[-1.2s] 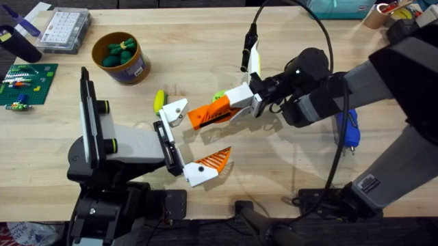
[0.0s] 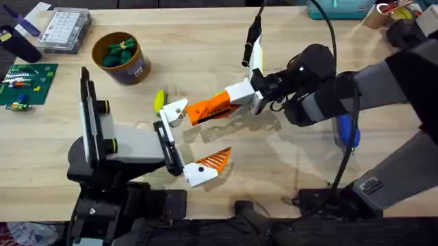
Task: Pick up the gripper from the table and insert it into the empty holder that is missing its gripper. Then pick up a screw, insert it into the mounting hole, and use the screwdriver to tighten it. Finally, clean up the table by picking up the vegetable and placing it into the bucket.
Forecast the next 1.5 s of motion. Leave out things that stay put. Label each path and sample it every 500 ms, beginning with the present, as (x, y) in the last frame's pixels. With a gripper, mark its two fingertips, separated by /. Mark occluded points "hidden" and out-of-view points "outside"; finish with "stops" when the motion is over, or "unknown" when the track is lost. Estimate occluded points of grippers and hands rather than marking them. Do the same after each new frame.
orange gripper finger: (203, 111) (199, 111) (191, 111) (185, 111)
right gripper: (197, 120)/(201, 121) (193, 119)/(197, 121) (183, 119)/(188, 121) (176, 120)/(181, 121)

